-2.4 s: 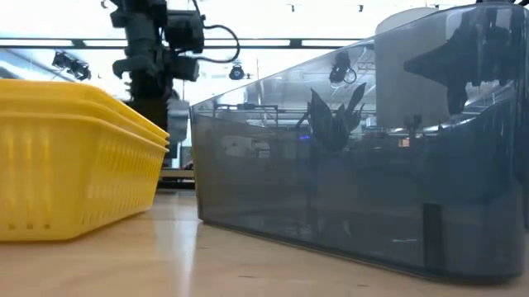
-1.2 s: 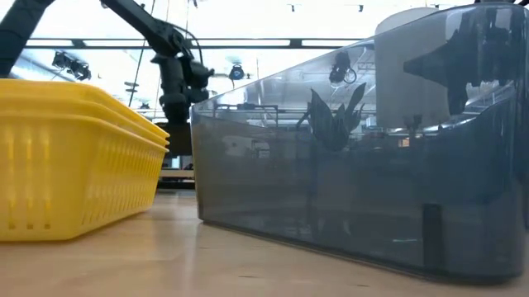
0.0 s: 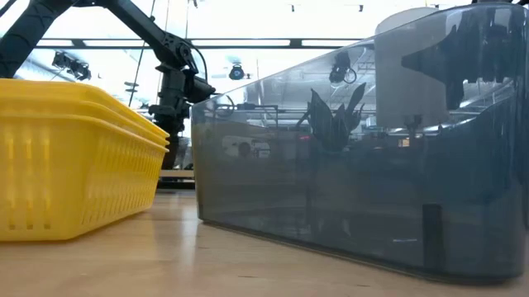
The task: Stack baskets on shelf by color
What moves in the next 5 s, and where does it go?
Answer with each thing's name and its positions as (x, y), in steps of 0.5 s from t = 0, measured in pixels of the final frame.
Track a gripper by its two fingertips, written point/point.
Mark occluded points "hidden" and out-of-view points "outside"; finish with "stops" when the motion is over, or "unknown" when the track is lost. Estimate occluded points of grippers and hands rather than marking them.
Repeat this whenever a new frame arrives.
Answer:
stack of yellow baskets: (68, 159) (68, 159) (68, 159) (68, 159) (68, 159) (68, 159) (70, 161) (79, 165) (163, 147) (222, 133) (234, 128)
robot's left gripper: (166, 154)/(165, 154) (168, 150)/(165, 151) (179, 125)/(178, 124) (181, 108)/(178, 101) (142, 136)/(133, 131) (144, 131)/(130, 121) (130, 177)/(120, 175) (140, 171)/(138, 171) (197, 137)/(197, 137) (220, 118)/(221, 118) (223, 113)/(223, 113)

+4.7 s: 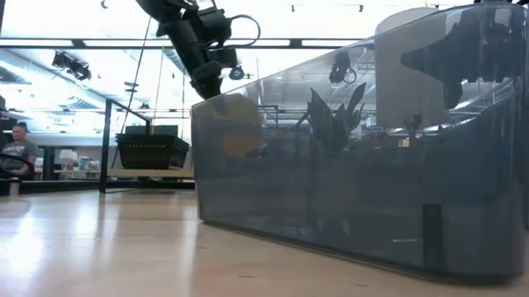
stack of black baskets: (153, 152) (153, 152) (149, 152) (142, 152) stops
stack of yellow baskets: (233, 130) (232, 132) (218, 144) (199, 151) stops
robot's left gripper: (225, 115)/(225, 115) (228, 110)/(228, 110) (217, 138)/(217, 138) (209, 144)/(208, 144) (202, 137)/(201, 138) (170, 126)/(171, 125) (173, 127)/(173, 126) (215, 76)/(214, 72) (230, 13)/(225, 6) (221, 39)/(216, 34) (198, 21)/(195, 15)
robot's right gripper: (399, 60)/(399, 61) (399, 61)/(399, 62) (399, 61)/(399, 62) (399, 61)/(399, 62) (399, 61)/(399, 62) (399, 61)/(399, 62) (399, 60)/(399, 61) (402, 50)/(402, 52) (381, 60)/(380, 62) (349, 77)/(349, 78) (334, 115)/(335, 117)

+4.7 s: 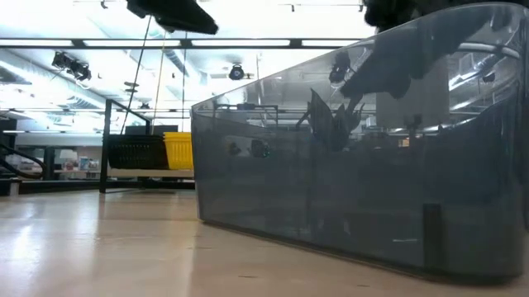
translucent gray bin: (365, 151) (365, 151) (365, 151) (365, 151) (365, 151) (365, 151) (365, 151) (365, 151) (361, 150) (354, 150) (346, 149)
translucent gray bin: (415, 178) (415, 178) (415, 178) (415, 178) (415, 178) (421, 131) (446, 65) (491, 51) (509, 47) (511, 50) (512, 53)
robot's left gripper: (219, 37)/(216, 32) (188, 6)/outside (159, 13)/(154, 5) (139, 22)/(135, 14) (136, 22)/(132, 13) (135, 20)/(132, 11) (134, 19)/(130, 8) (133, 12)/outside stops
robot's right gripper: (339, 94)/(339, 96) (316, 112)/(316, 116) (336, 130)/(335, 130) (398, 157)/(393, 155) (395, 173)/(392, 172) (396, 135)/(396, 135) (429, 47)/(429, 47) outside outside outside outside

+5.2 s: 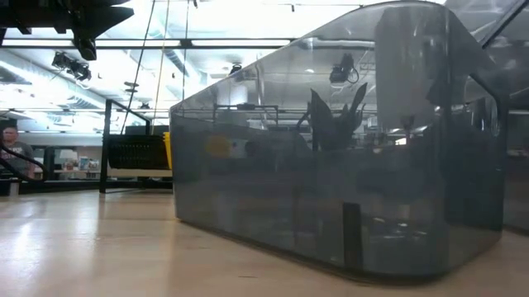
translucent gray bin: (345, 148) (345, 148) (345, 148) (345, 148) (345, 148) (345, 148) (345, 148) (346, 148) (353, 145) (351, 96) (381, 42)
translucent gray bin: (512, 54) (514, 65) (511, 87) (505, 109) (499, 126) (496, 136) stops
robot's left gripper: (134, 15)/(130, 2) (134, 15)/(130, 2) (134, 15)/(130, 3) (134, 16)/(130, 4) (135, 23)/(131, 11) stops
robot's right gripper: outside outside outside outside outside outside outside/(417, 8) outside/(440, 70) (469, 91)/(457, 94) (402, 32)/(401, 33) outside

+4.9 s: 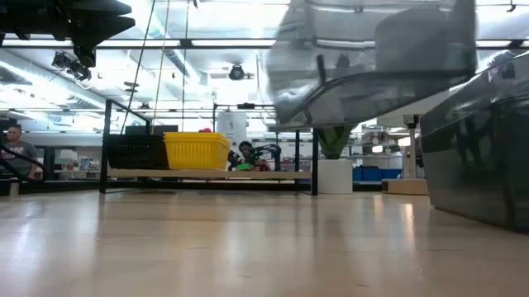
translucent gray bin: (370, 43) (448, 41) (492, 66) (498, 70) (495, 84) (492, 107) (492, 110) (482, 116) (419, 122) (386, 119) (362, 116)
translucent gray bin: (496, 136) (496, 136) (496, 136) (496, 136) (494, 138) (493, 138) (493, 138) (483, 141) (419, 146) (386, 144) (362, 142)
translucent gray bin: (498, 168) (498, 168) (498, 168) (498, 168) (495, 168) (494, 168) (494, 168) (484, 169) (419, 170) (386, 168) (362, 167)
robot's right gripper: outside outside outside outside outside outside outside/(523, 63) (461, 134)/(458, 132) (358, 133)/(357, 133) (312, 108)/(312, 108) (305, 75)/(305, 75)

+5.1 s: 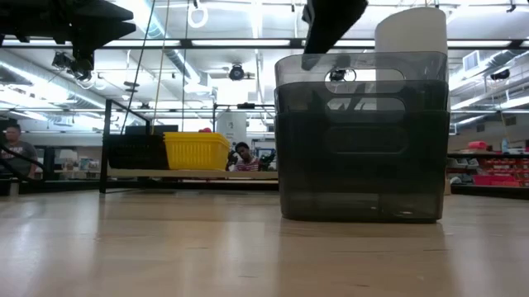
translucent gray bin: (362, 116) (362, 116) (362, 116) (363, 115) (363, 115) (358, 117) (330, 128) (312, 134) stops
translucent gray bin: (362, 142) (362, 142) (362, 142) (363, 142) (363, 141) (358, 142) (330, 149) (312, 153) stops
translucent gray bin: (362, 167) (362, 167) (362, 167) (363, 167) (363, 167) (358, 167) (330, 169) (312, 170) stops
robot's left gripper: (136, 31)/(133, 20) (136, 33)/(133, 22) (130, 58)/(124, 50) (128, 57)/(124, 50) (114, 45)/(114, 45) (115, 42)/(114, 40) stops
robot's right gripper: (305, 72)/(304, 72) (298, 98)/(297, 101) (311, 135)/(307, 138) (310, 143)/(307, 146) (317, 145)/(313, 147) (305, 145)/(300, 145) (263, 131)/(262, 128) (265, 110)/(264, 107) (268, 75)/(264, 84) (284, 68)/(278, 81) (335, 83)/(323, 93)

